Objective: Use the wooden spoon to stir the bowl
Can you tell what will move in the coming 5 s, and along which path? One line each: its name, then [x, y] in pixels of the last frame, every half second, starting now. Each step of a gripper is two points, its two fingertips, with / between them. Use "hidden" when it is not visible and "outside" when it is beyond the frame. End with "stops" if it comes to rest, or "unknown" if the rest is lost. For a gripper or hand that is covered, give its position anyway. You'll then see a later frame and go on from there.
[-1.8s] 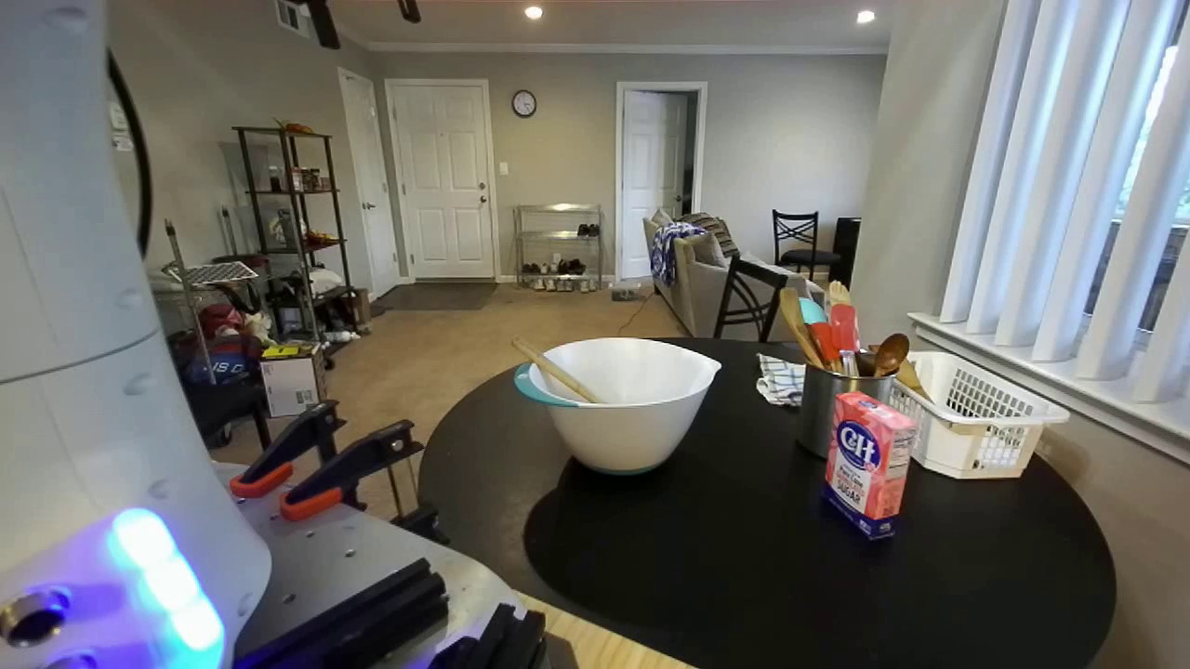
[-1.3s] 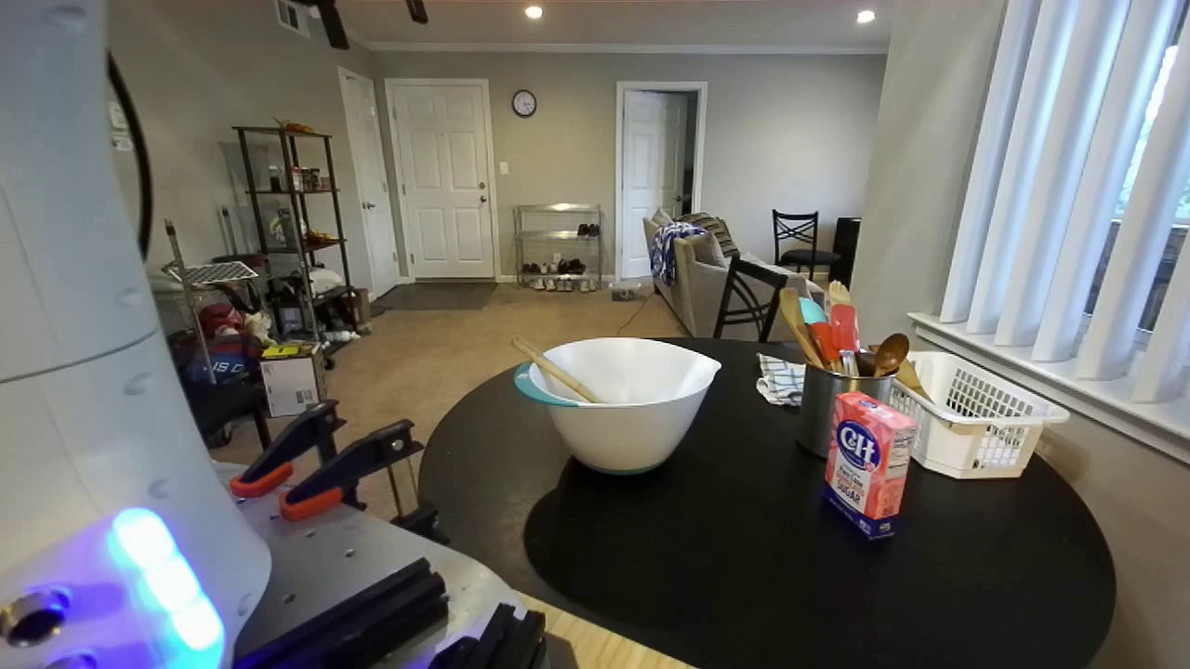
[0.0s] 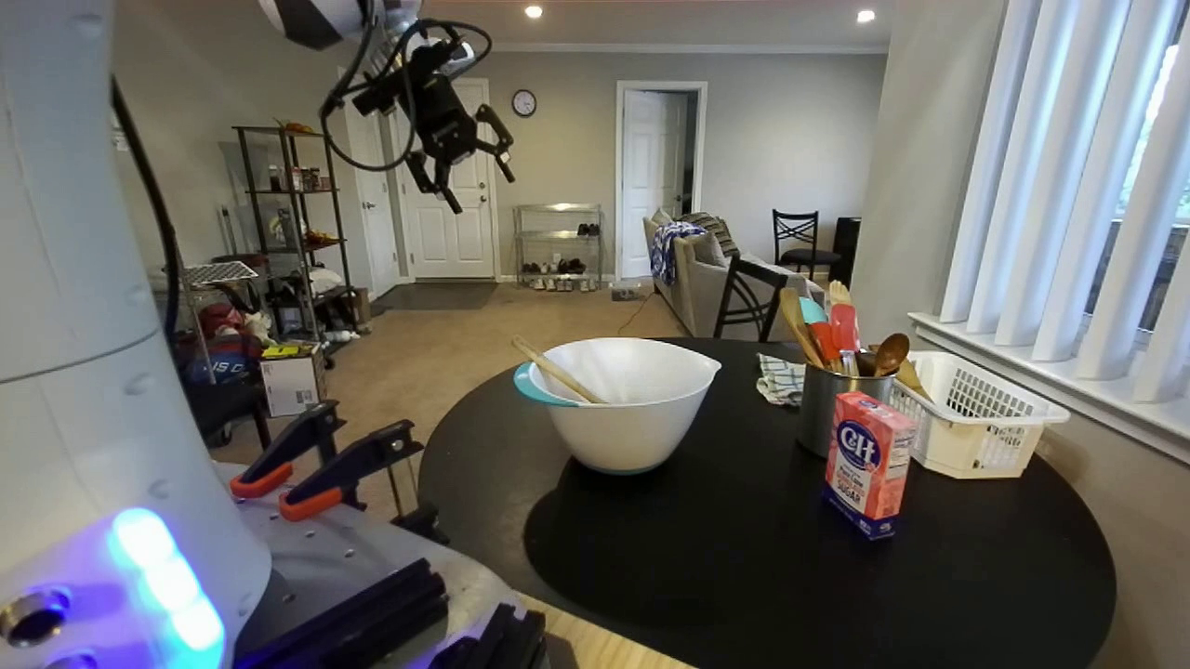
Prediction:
gripper: [511, 183]/[463, 212] [508, 216]/[461, 244] [509, 216]/[462, 244] [522, 243]/[476, 271] [534, 296]/[490, 322] [537, 318]/[495, 344] [559, 335]/[518, 362] [565, 335]/[525, 361] [563, 332]/[524, 359] [566, 343]/[528, 370] [557, 341]/[519, 367]

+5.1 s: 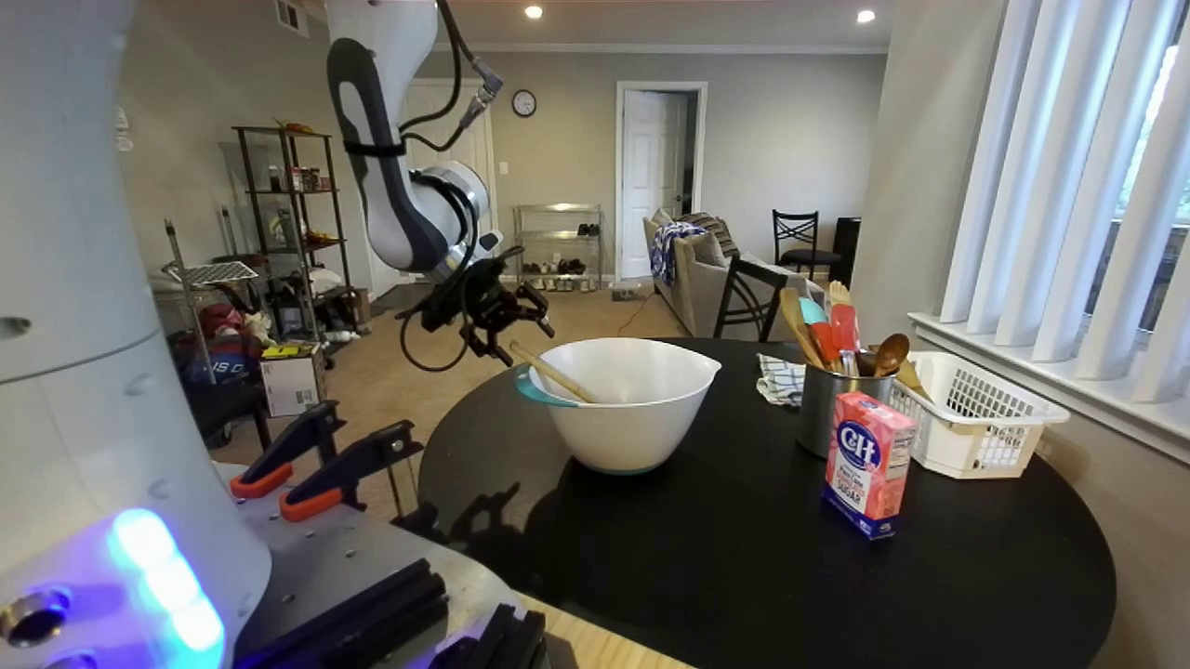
wooden spoon: [578, 390] [578, 390] [578, 390] [578, 390] [578, 390] [578, 390] [581, 384] [584, 378] [592, 360] [601, 342] [593, 347]
gripper: [550, 336]/[513, 362] [542, 326]/[504, 353] [542, 318]/[504, 346] [545, 326]/[506, 352] [549, 324]/[510, 352] [563, 331]/[525, 361] [558, 342]/[539, 358] [556, 348]/[550, 352] [566, 338]/[561, 342] [574, 289]/[569, 292] [561, 300]/[556, 301]

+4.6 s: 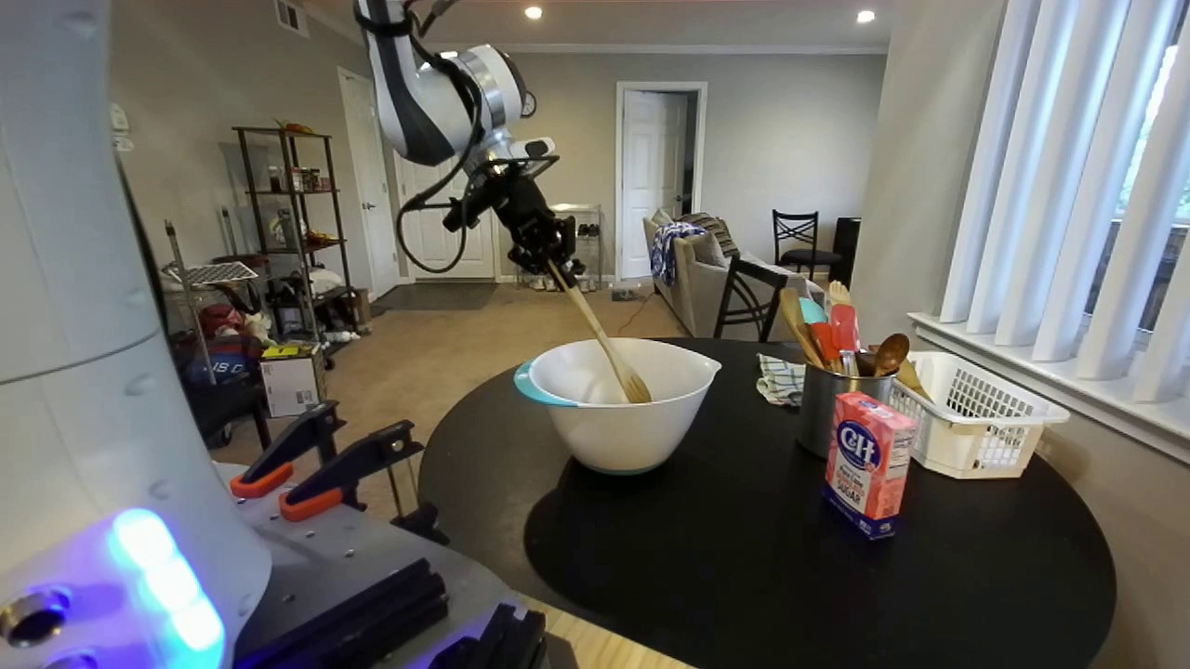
wooden spoon: [602, 338] [591, 349] [586, 356] [591, 360] [596, 363] [593, 364] [580, 364] [573, 363] [584, 354] [611, 357] [623, 361]
gripper: [573, 286]/[568, 289] [560, 303]/[555, 303] [576, 312]/[572, 311] [575, 312]/[571, 311] [579, 313]/[575, 312] [584, 320]/[581, 319] [564, 318]/[562, 317] [561, 316]/[560, 315] [573, 311]/[573, 309] [594, 314]/[594, 311] [605, 317]/[606, 315]

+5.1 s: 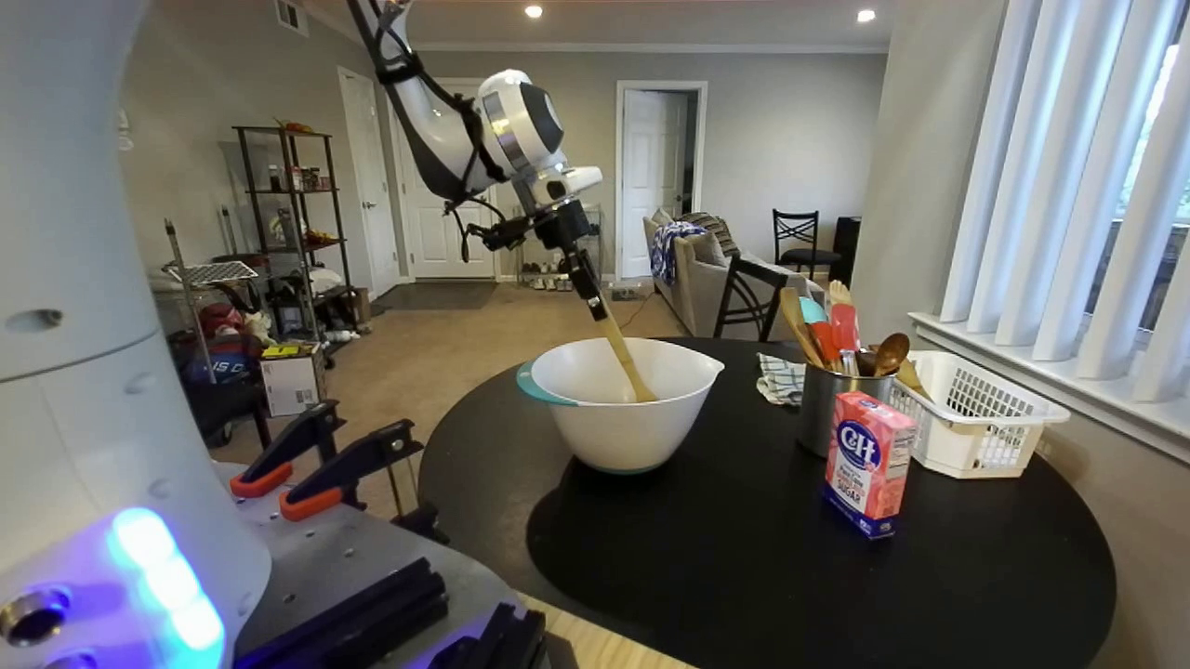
wooden spoon: [627, 362] [594, 364] [576, 362] [576, 362] [593, 356] [611, 348] [626, 342] [625, 347] [605, 357] [585, 362] [576, 361]
gripper: [602, 319]/[602, 317] [572, 320]/[573, 320] [560, 317]/[561, 317] [564, 315]/[565, 314] [577, 307]/[578, 305] [590, 305]/[590, 303] [600, 296]/[599, 294] [598, 303]/[598, 303] [577, 313]/[576, 313] [564, 320]/[563, 320] [559, 315]/[559, 314]

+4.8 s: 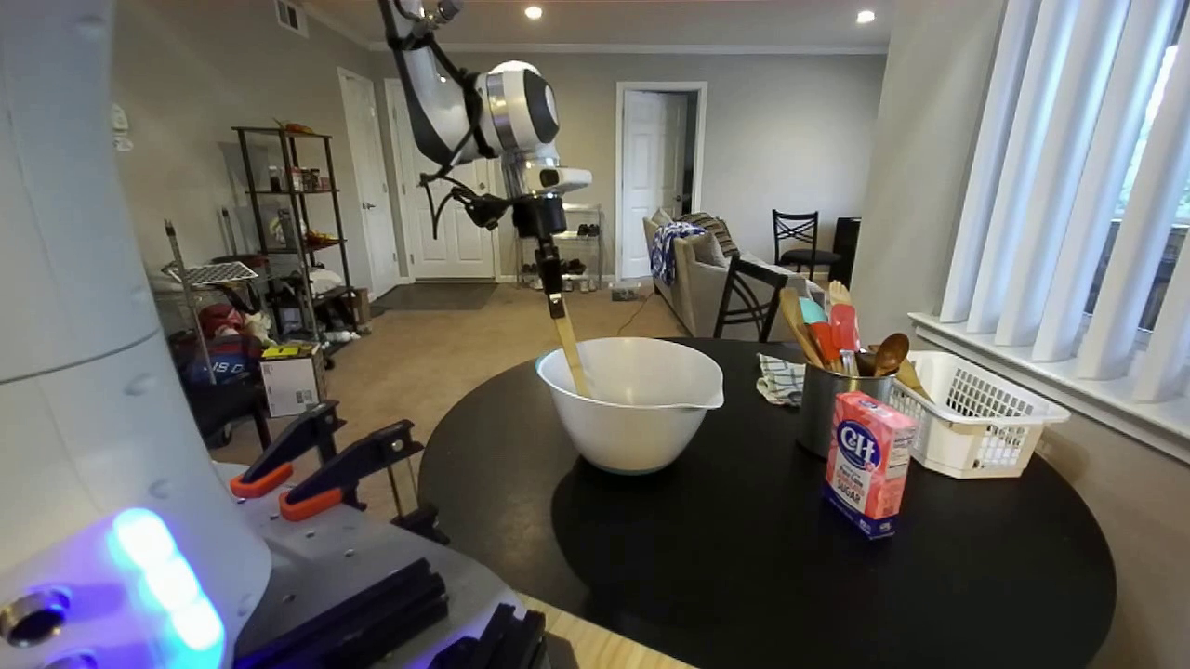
wooden spoon: [575, 362] [579, 358] [587, 356] [599, 354] [604, 351] [589, 357] [575, 363] [566, 366] [567, 366] [573, 356] [587, 357]
gripper: [559, 318]/[558, 317] [560, 309]/[560, 308] [572, 309]/[572, 307] [579, 309]/[579, 307] [586, 304]/[586, 302] [588, 314]/[588, 312] [572, 327]/[571, 326] [543, 322]/[543, 321] [545, 319]/[545, 318] [550, 313]/[550, 311] [565, 312]/[565, 310]

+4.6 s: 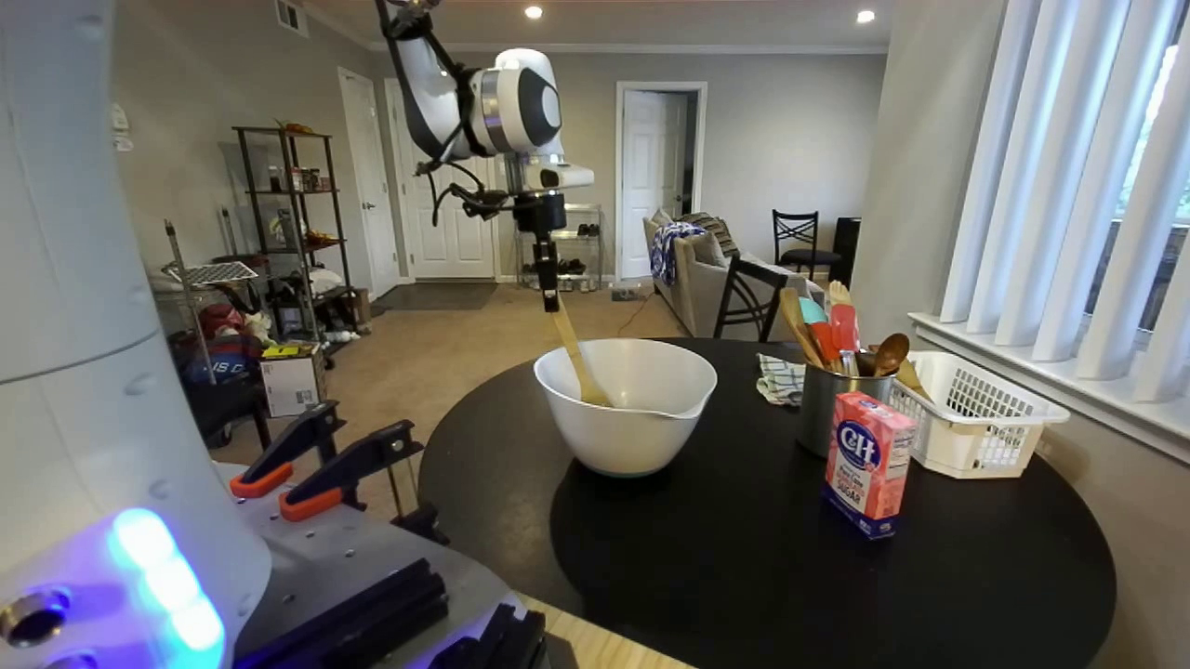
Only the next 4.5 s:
wooden spoon: [575, 353] [591, 358] [607, 363] [607, 367] [580, 368] [583, 365] [591, 363] [602, 363] [609, 364] [616, 365]
gripper: [552, 312]/[552, 310] [569, 312]/[570, 310] [590, 316]/[591, 314] [582, 327]/[584, 325] [558, 327]/[561, 326] [555, 319]/[558, 317] [566, 314]/[568, 312] [577, 318]/[578, 316] [584, 318]/[585, 316] [587, 326]/[588, 324]

